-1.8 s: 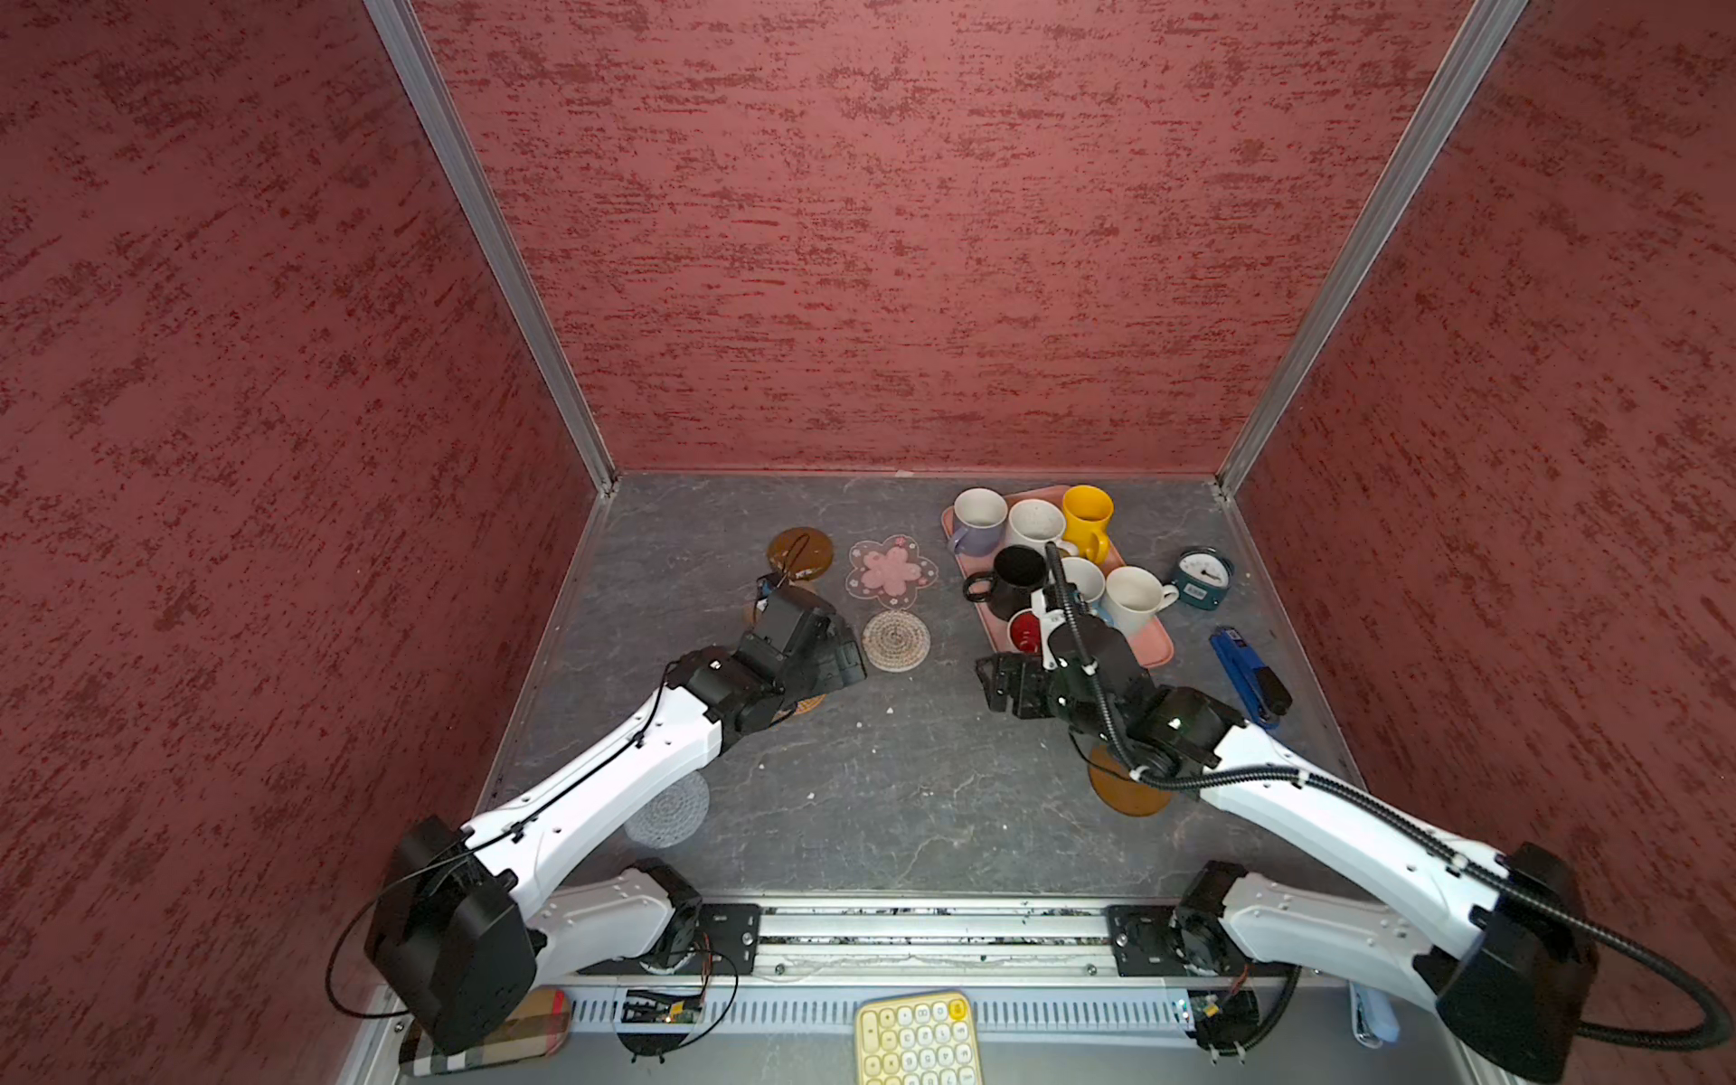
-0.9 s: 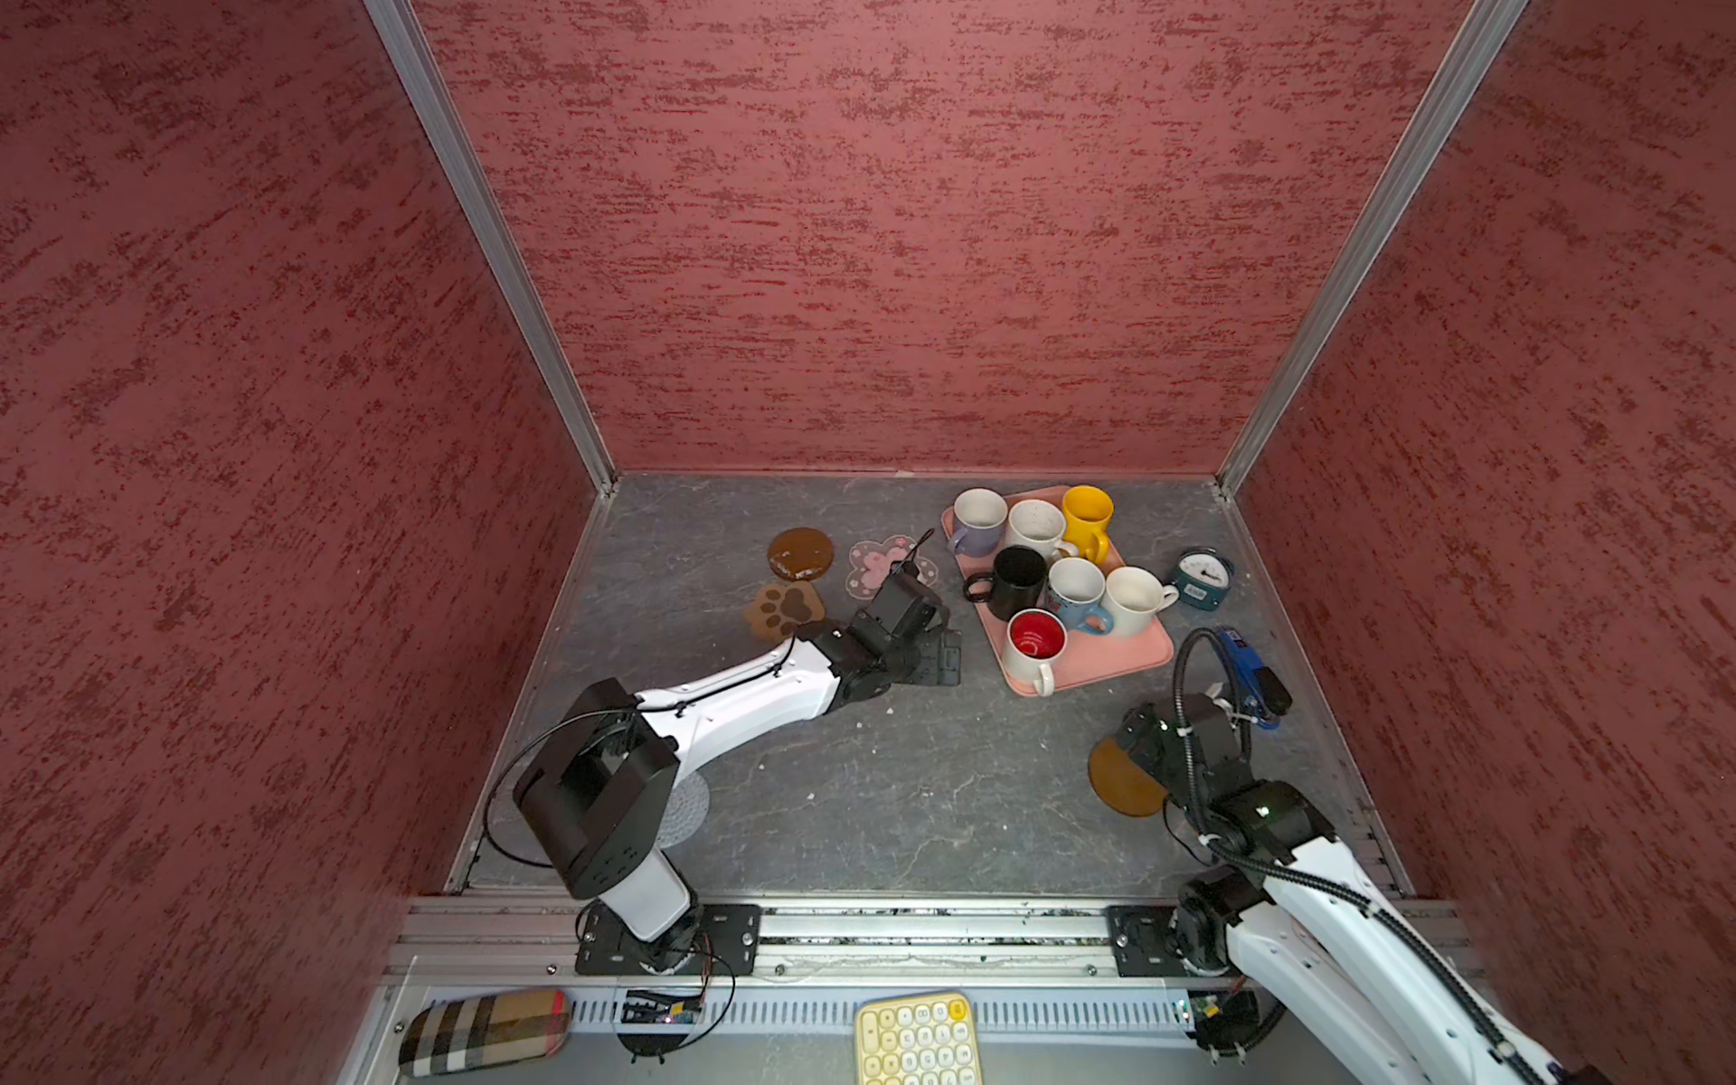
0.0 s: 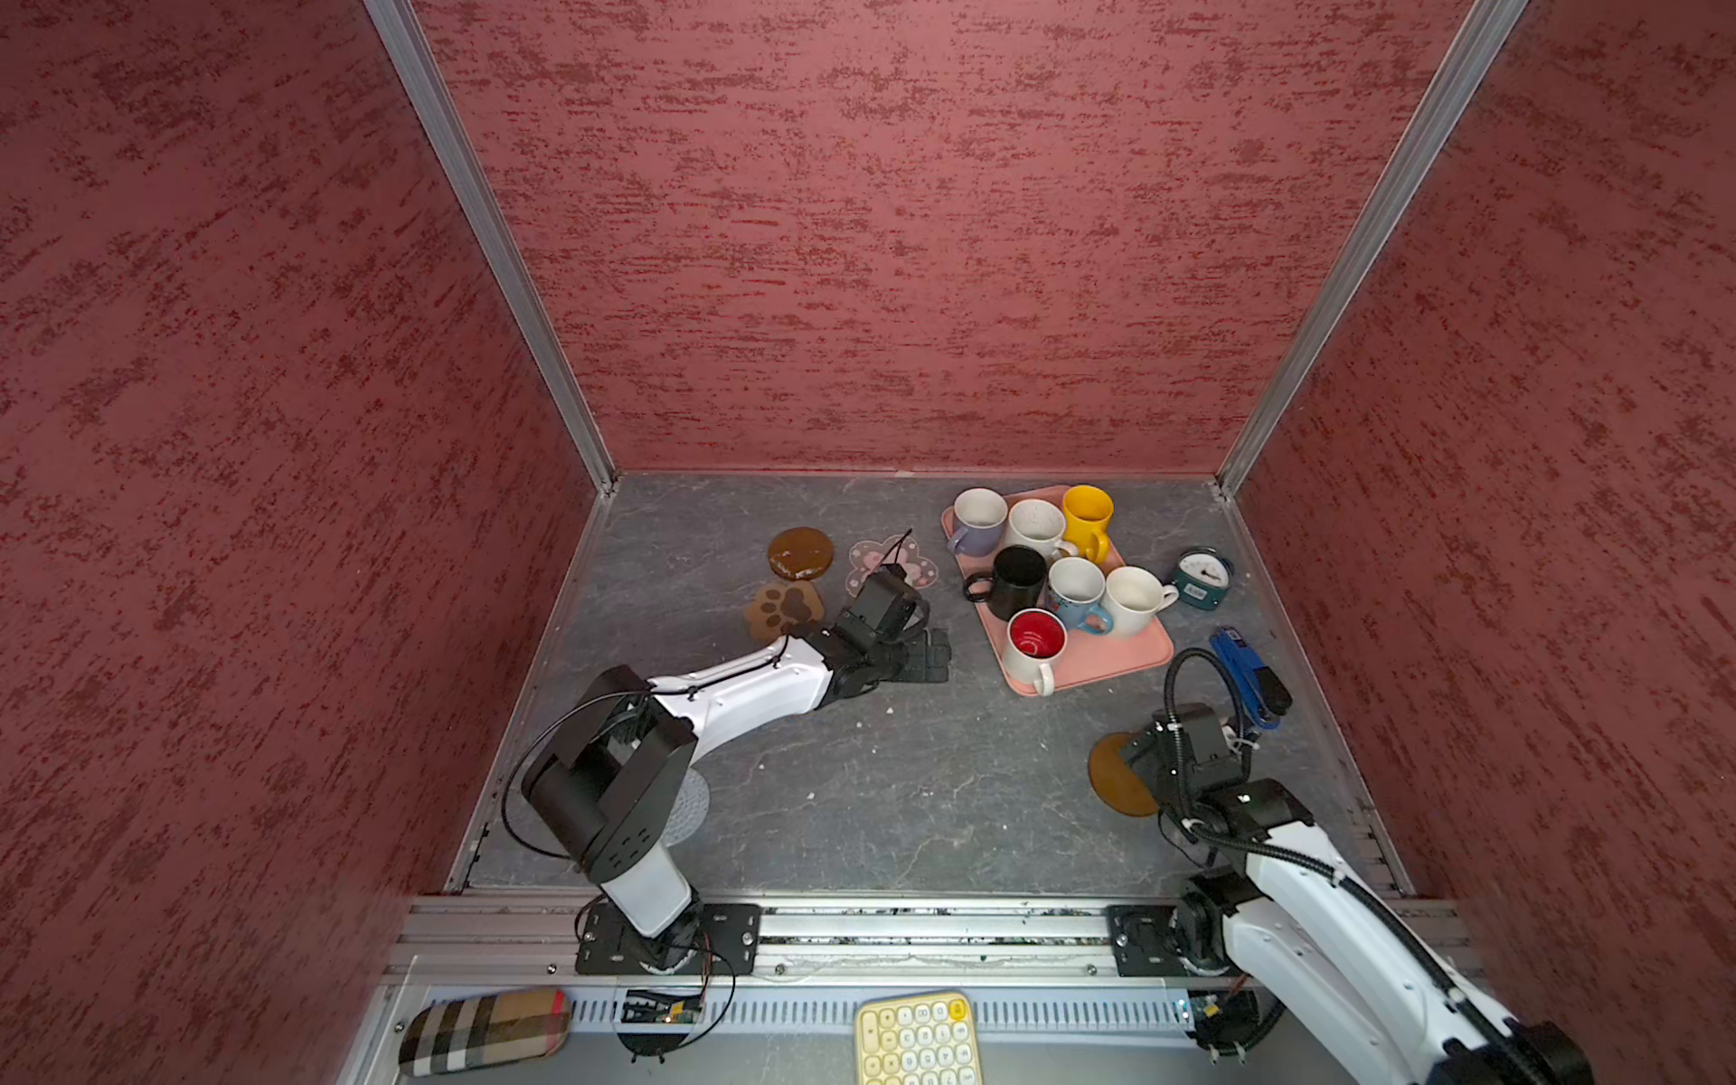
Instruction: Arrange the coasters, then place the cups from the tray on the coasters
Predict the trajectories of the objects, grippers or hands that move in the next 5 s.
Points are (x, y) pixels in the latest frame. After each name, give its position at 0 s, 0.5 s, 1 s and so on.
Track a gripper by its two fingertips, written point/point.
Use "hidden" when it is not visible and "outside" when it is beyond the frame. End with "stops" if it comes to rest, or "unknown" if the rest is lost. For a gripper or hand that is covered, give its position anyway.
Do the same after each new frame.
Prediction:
plain brown round coaster: (1128, 776) (1112, 765) (1080, 751) (1047, 740) (1012, 732) (956, 719) (917, 709) (905, 705) stops
robot's left gripper: (887, 652)/(948, 654) (868, 660)/(930, 660) (862, 661)/(924, 661) (839, 661)/(901, 655) (822, 664)/(884, 656) (798, 667)/(859, 654) (776, 674)/(836, 657) (752, 681)/(811, 657) (700, 699)/(753, 658) (677, 749)/(730, 703) (665, 791)/(715, 739)
robot's right gripper: (1132, 744)/(1177, 798) (1106, 735)/(1154, 782) (1070, 739)/(1121, 776) (1024, 736)/(1076, 765) (995, 729)/(1050, 749) (935, 717)/(991, 726) (897, 713)/(953, 716) (883, 724)/(940, 723) (884, 698)/(940, 691) (891, 667)/(943, 659) (913, 667)/(964, 661)

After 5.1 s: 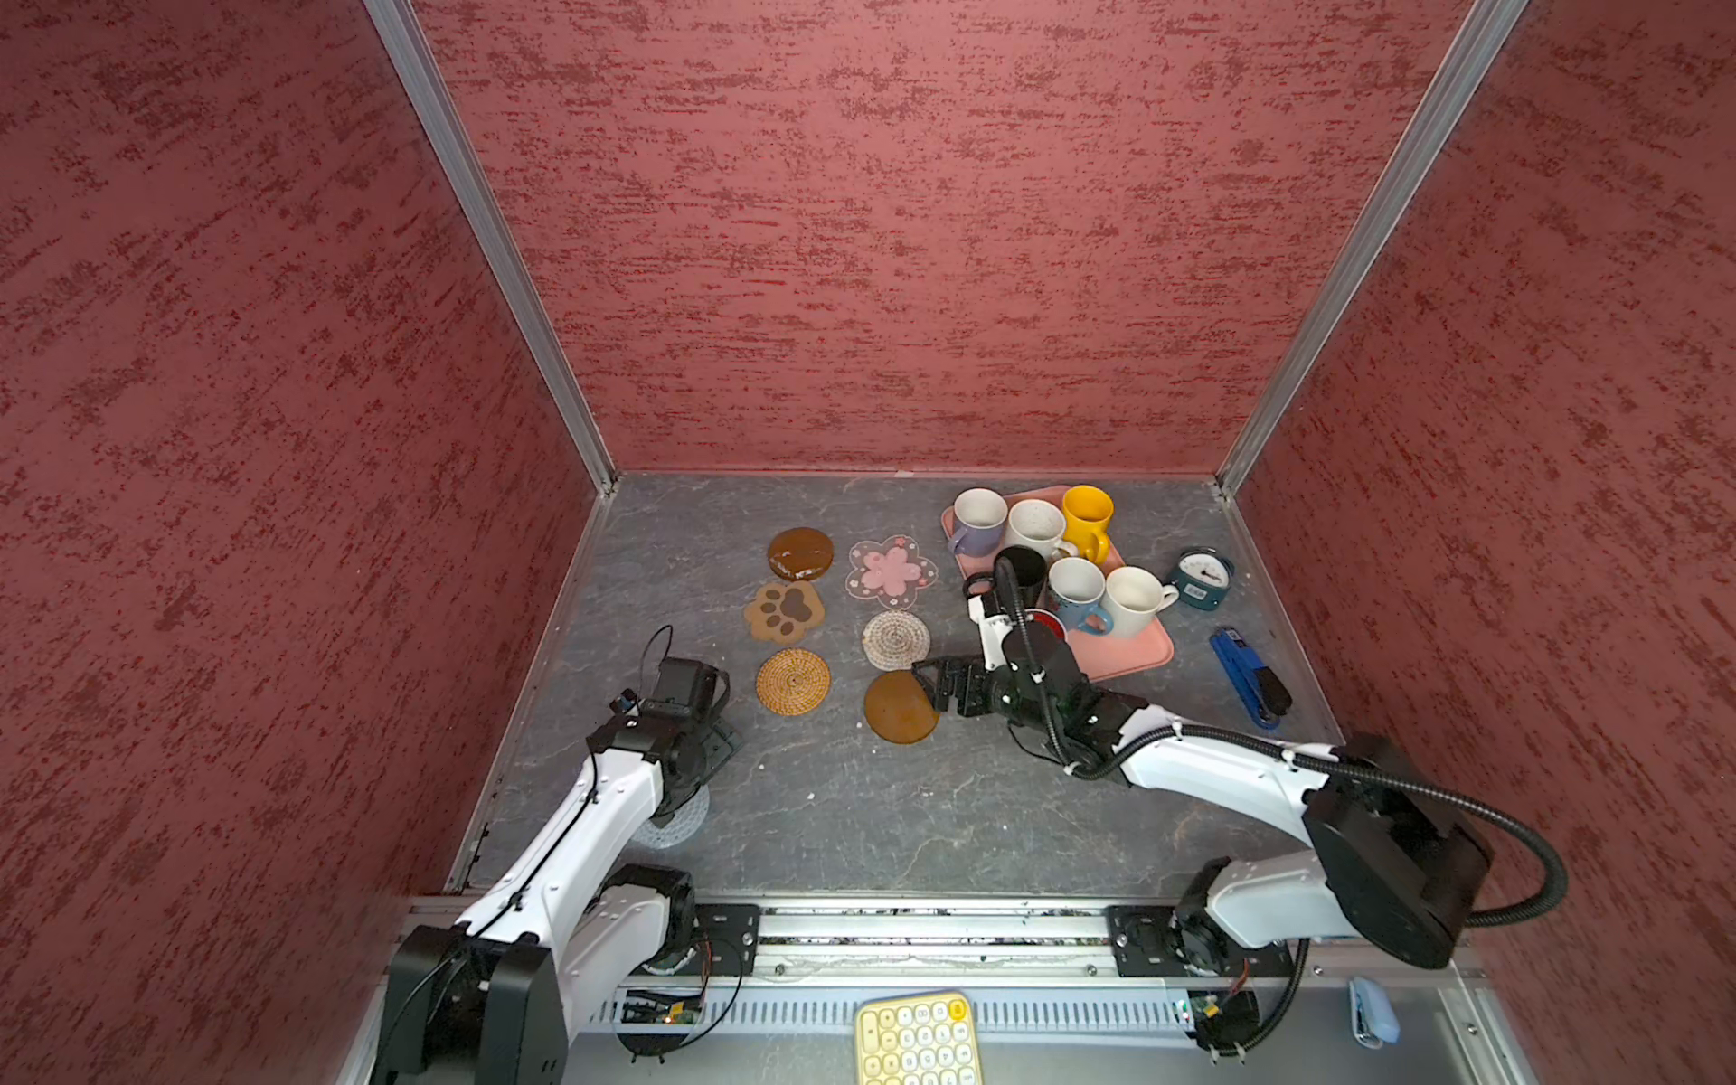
grey woven round coaster: (667, 808) (681, 803) (733, 780) (781, 762) stops
robot's left gripper: (669, 797)/(720, 746) (703, 794)/(756, 749) (757, 772)/(812, 734) (805, 756)/(859, 723) (810, 752)/(866, 719) (828, 698)/(891, 679) (871, 634)/(933, 644) (898, 648)/(957, 658) (883, 646)/(940, 652) (924, 607)/(959, 615) (963, 573)/(990, 584)
robot's right gripper: (915, 666)/(965, 662) (926, 661)/(976, 659) (934, 655)/(984, 656) (945, 646)/(994, 651) (955, 642)/(1003, 645) (976, 621)/(1027, 619) (1002, 645)/(1058, 644) (1030, 661)/(1080, 667) (1015, 672)/(1062, 676) (1018, 652)/(1066, 656) (1015, 626)/(1060, 628)

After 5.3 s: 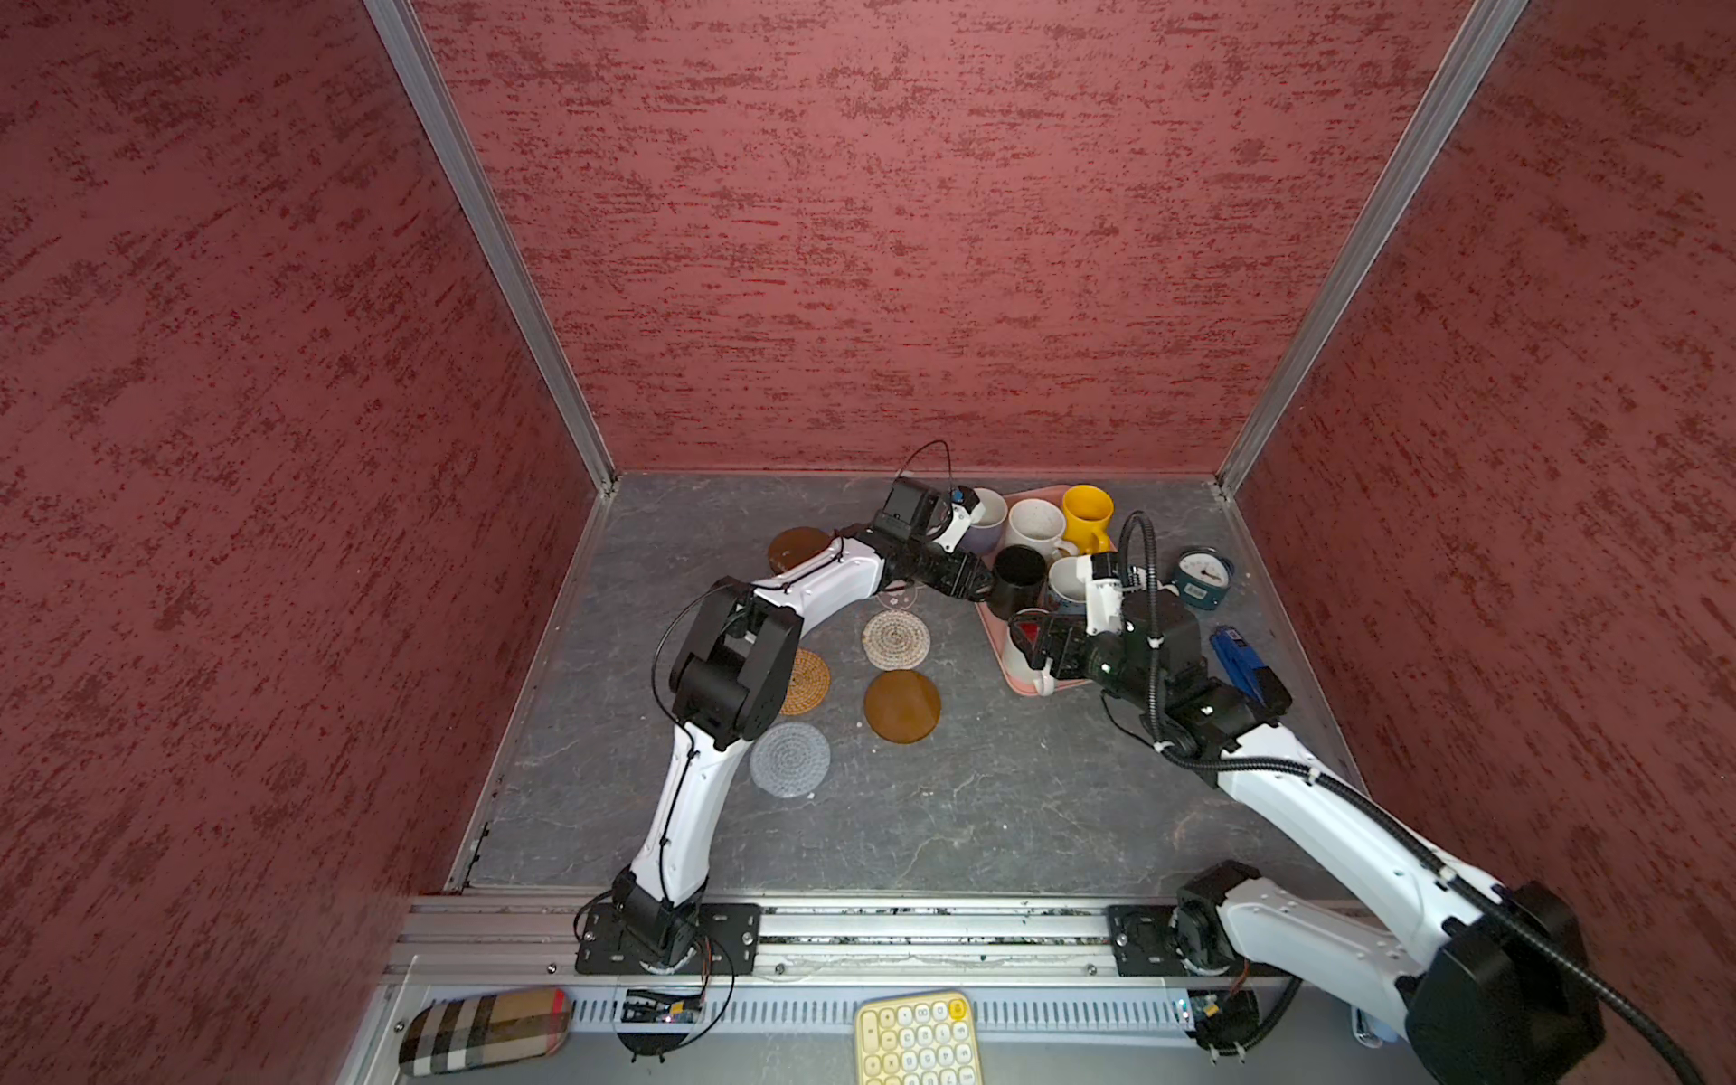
black mug: (1015, 580) (1015, 580) (1015, 580) (1015, 580) (1015, 580) (1015, 578) (1010, 576) (1006, 575) (982, 558) (909, 547) (844, 539)
robot's left gripper: (966, 567)/(990, 579) (971, 571)/(991, 582) (980, 599)/(998, 610) (986, 593)/(1001, 603) (984, 589)/(1000, 598) (989, 594)/(1000, 601) (990, 595)/(998, 599) (983, 597)/(991, 602) (966, 584)/(974, 589) (892, 588)/(902, 591) (833, 578)/(843, 580)
robot's right gripper: (1011, 620)/(1054, 621) (1016, 613)/(1060, 614) (1017, 618)/(1060, 619) (1021, 617)/(1063, 618) (1022, 618)/(1063, 619) (1022, 618)/(1065, 620) (1022, 618)/(1066, 620) (1027, 617)/(1072, 619) (1028, 628)/(1073, 632) (992, 645)/(1036, 647) (936, 617)/(979, 616)

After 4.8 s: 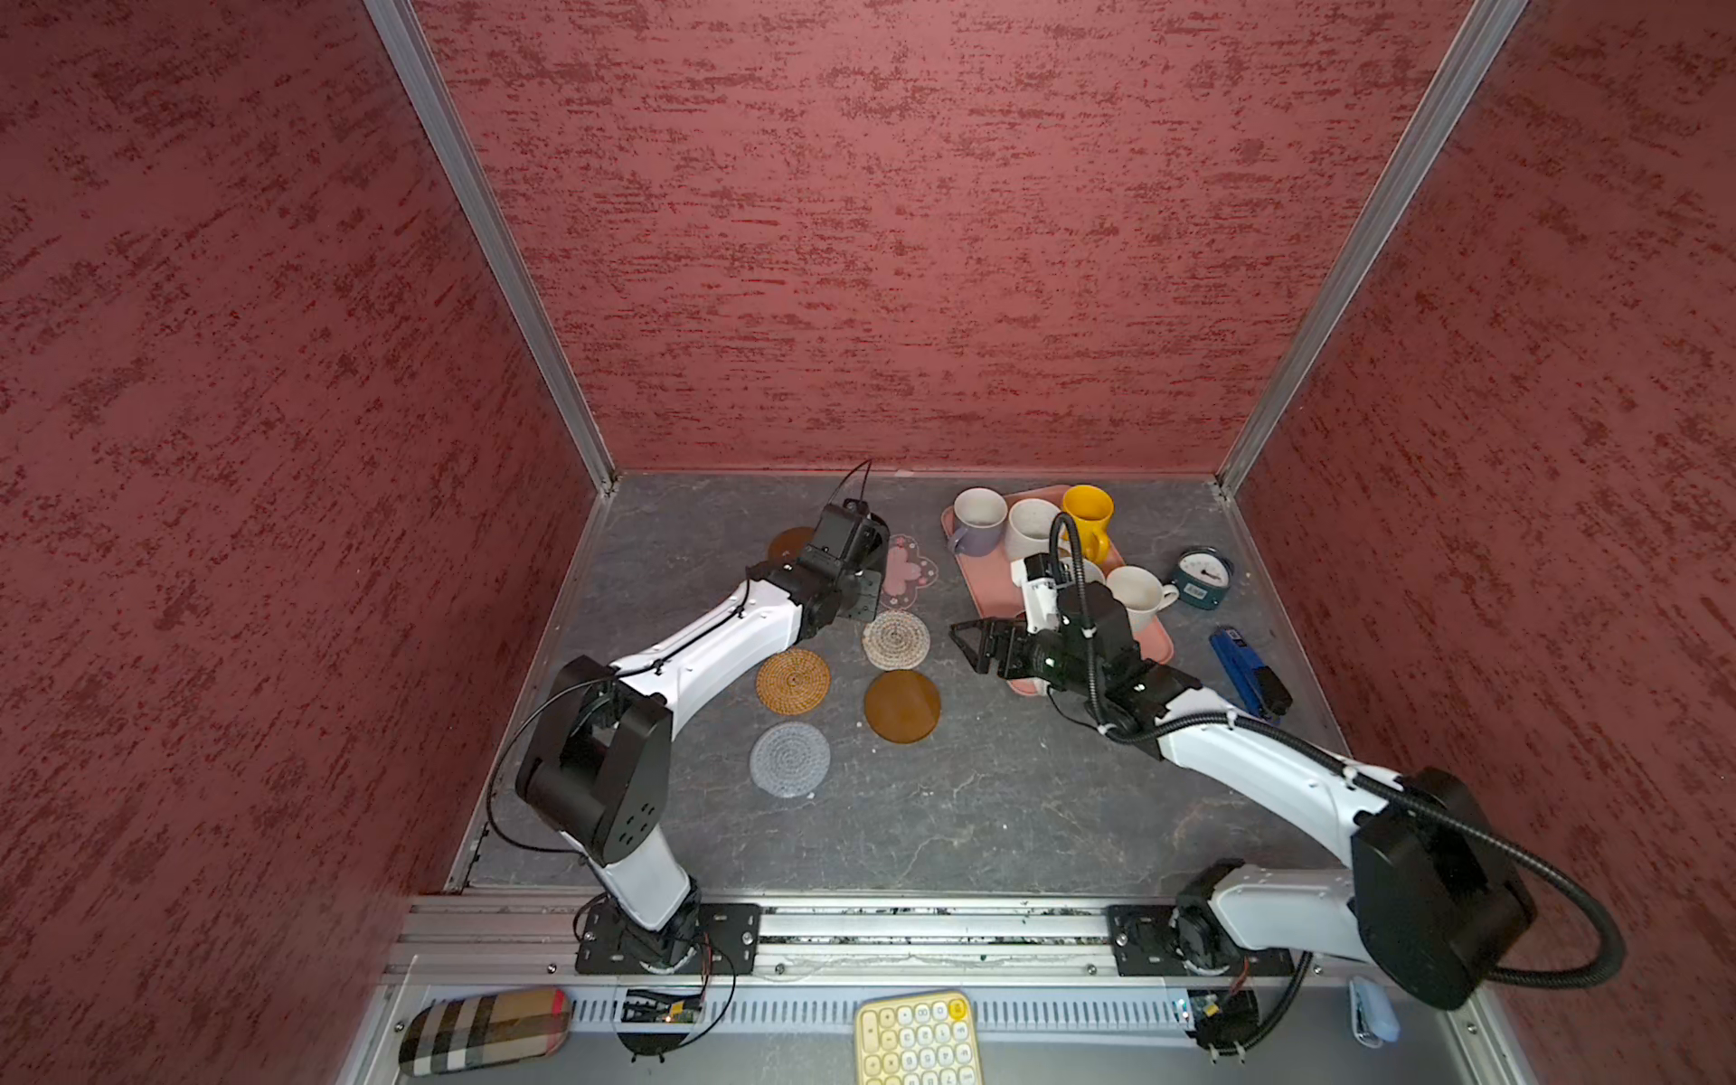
black mug: (860, 542) (835, 538) (828, 536) (812, 524) stops
robot's left gripper: (851, 584)/(861, 586) (813, 578)/(823, 578) (812, 571)/(821, 571) (806, 552)/(815, 552) (803, 554)/(812, 553) (802, 558)/(811, 557) (799, 556)/(810, 555) (785, 547)/(826, 544) (770, 523)/(834, 519) (791, 551)/(861, 554) (835, 623)/(903, 631)
robot's right gripper: (952, 630)/(996, 629) (917, 598)/(960, 596) (900, 590)/(942, 586) (895, 588)/(937, 582) (894, 588)/(937, 583) (895, 592)/(938, 586) (895, 593)/(938, 587) (896, 592)/(940, 586) (918, 583)/(963, 577) (975, 606)/(1025, 607) (1031, 619)/(1088, 632)

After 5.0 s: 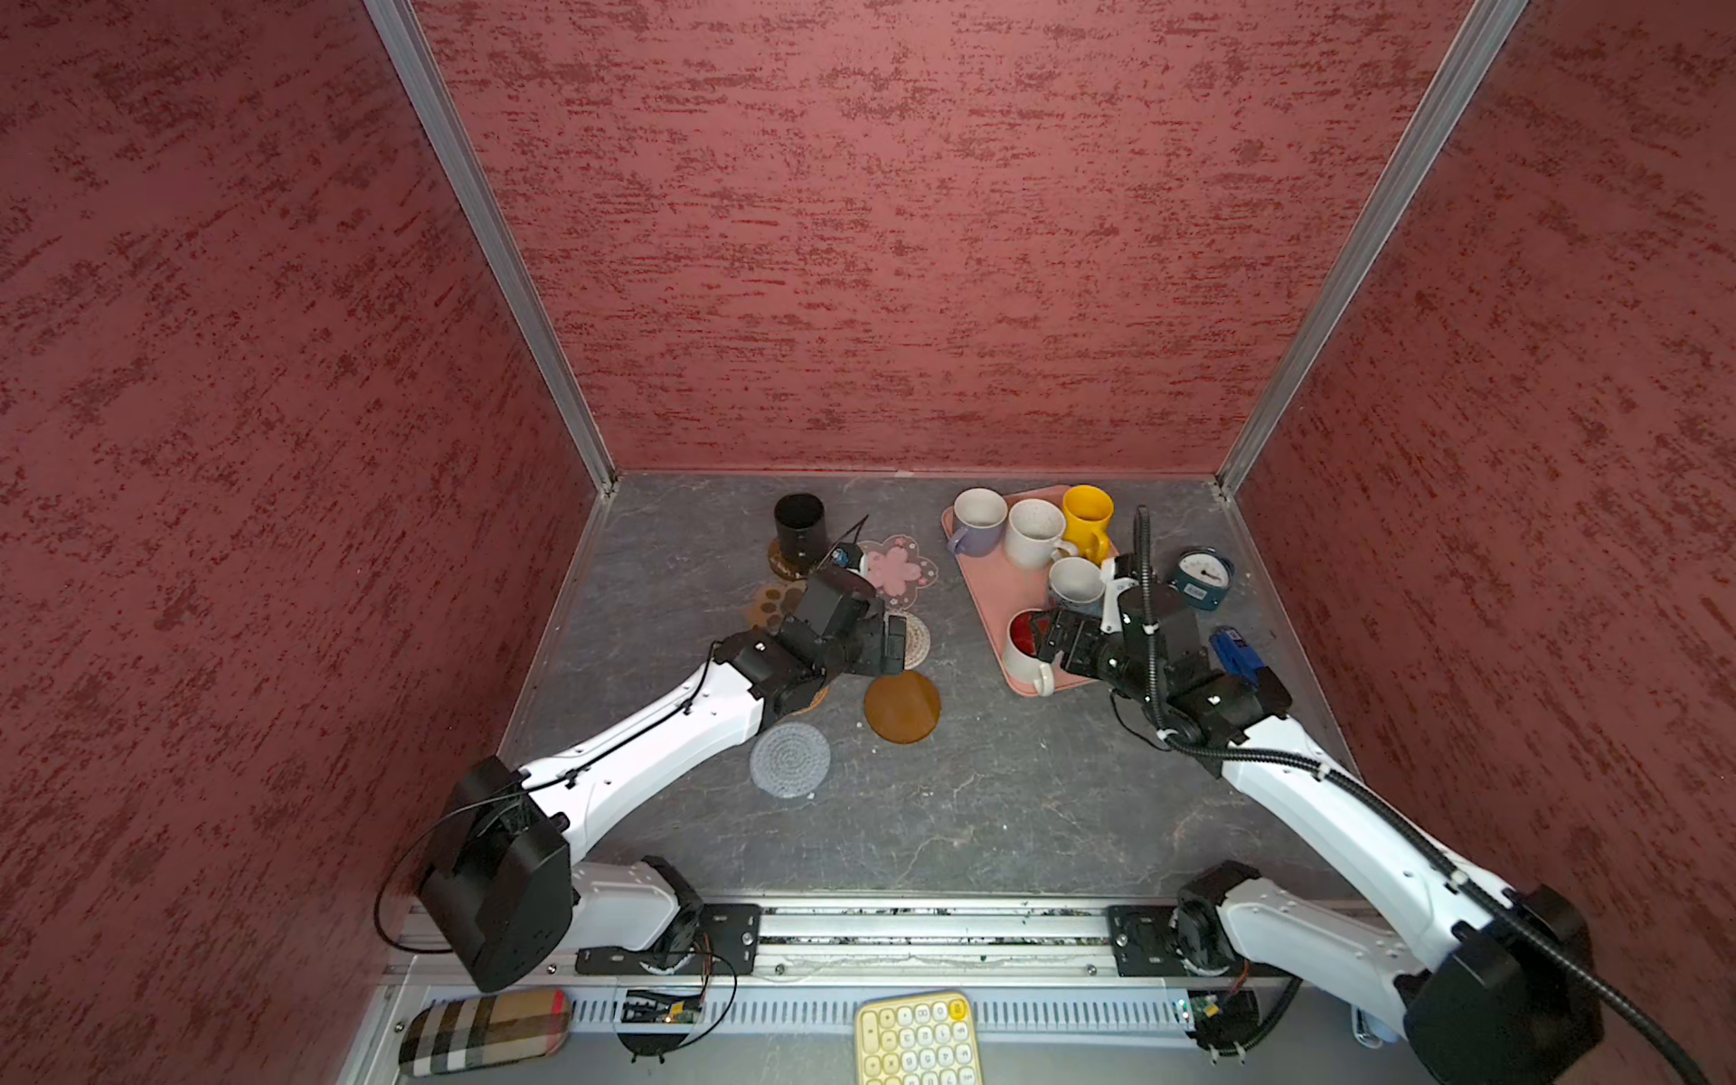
robot's left gripper: (835, 623)/(902, 631) (859, 636)/(924, 645) (876, 636)/(939, 647) (878, 627)/(940, 636) (880, 624)/(941, 632) (881, 625)/(942, 634) (880, 620)/(939, 628) (873, 624)/(932, 630) (867, 623)/(926, 628) (864, 612)/(924, 617) (853, 610)/(915, 615)
robot's right gripper: (1031, 619)/(1088, 632) (1075, 604)/(1127, 628) (1065, 603)/(1118, 623) (1060, 601)/(1111, 618) (1057, 603)/(1099, 615) (1073, 613)/(1102, 621) (1075, 619)/(1099, 625) (1074, 621)/(1089, 624) (1070, 615)/(1078, 617) (1069, 612)/(1078, 613) (1060, 595)/(1069, 596)

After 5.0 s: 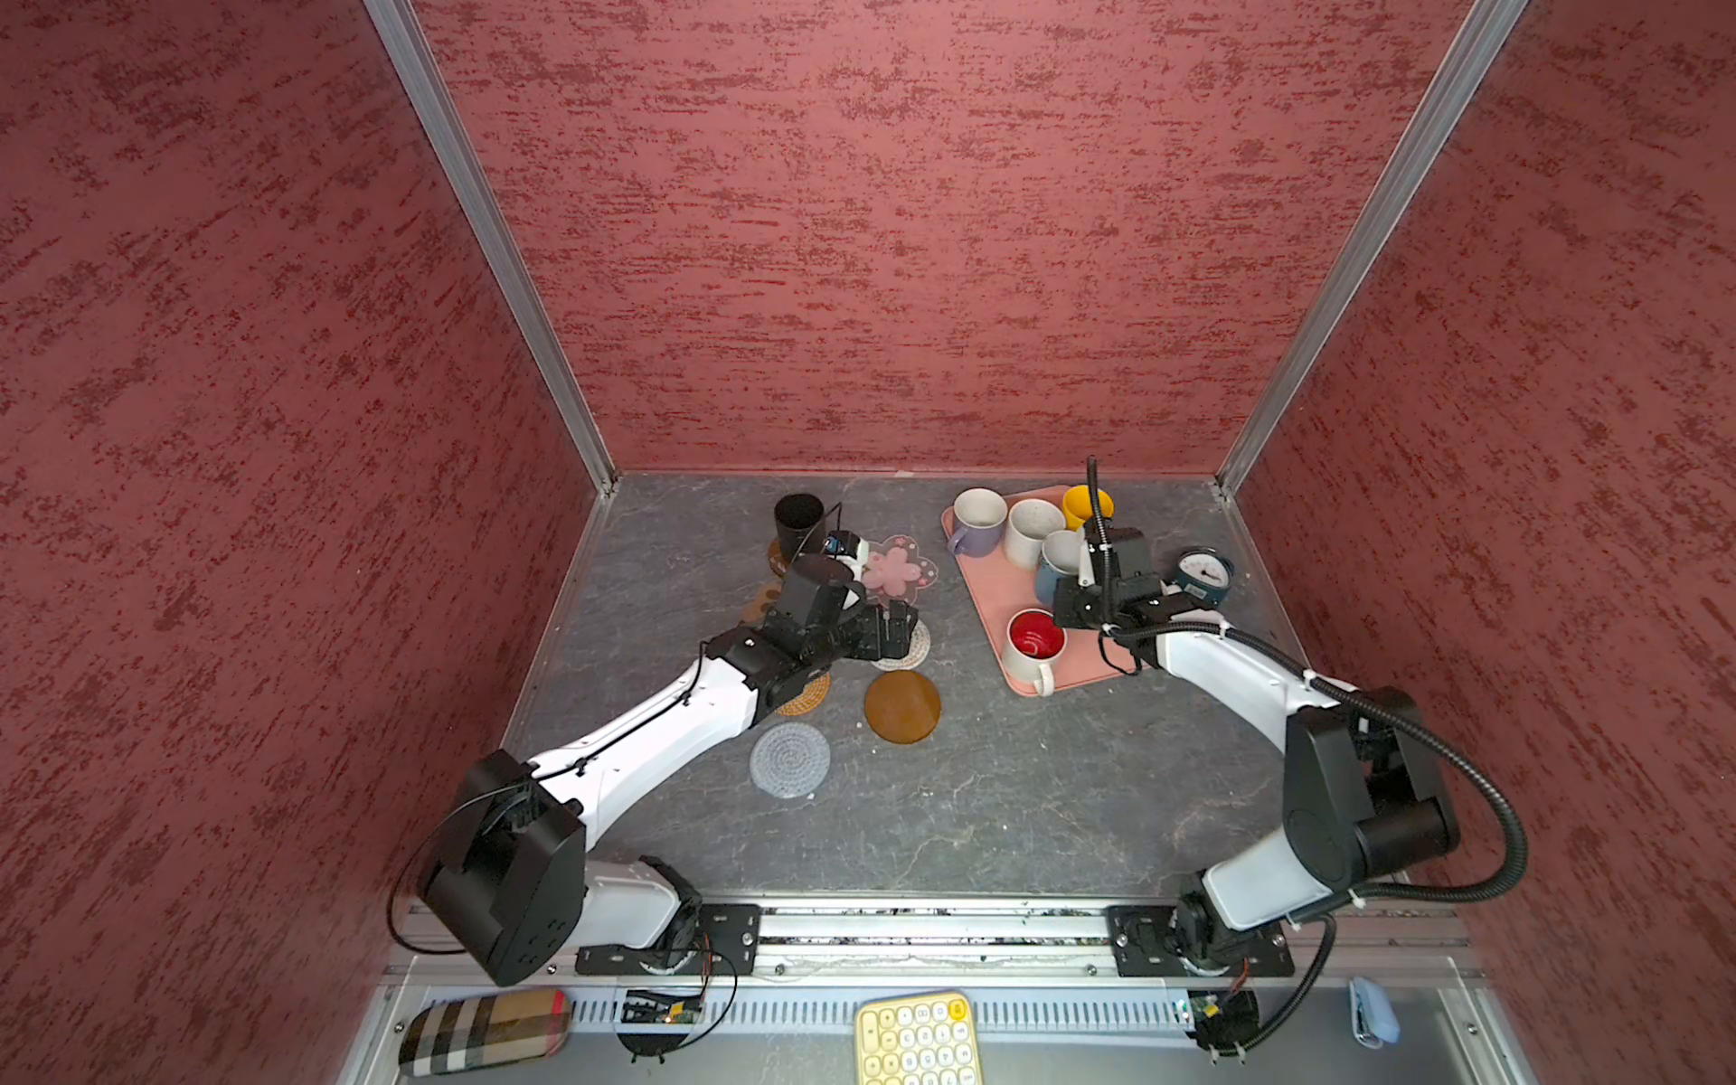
light blue mug: (1063, 567) (1045, 540) (990, 551) (955, 553) (913, 535) (896, 530) stops
robot's left gripper: (853, 610)/(915, 615) (831, 605)/(897, 609) (811, 625)/(878, 627) (794, 642)/(860, 639) (786, 620)/(847, 610) (785, 623)/(843, 610) (782, 620)/(839, 608) stops
robot's right gripper: (1060, 595)/(1069, 596) (1051, 570)/(1061, 570) (997, 587)/(1007, 585) (964, 587)/(974, 584) (925, 563)/(934, 559) (909, 553)/(917, 550) (902, 557)/(910, 555) (905, 554)/(913, 551) (906, 557)/(914, 554) (895, 560)/(922, 552) (896, 552)/(936, 541)

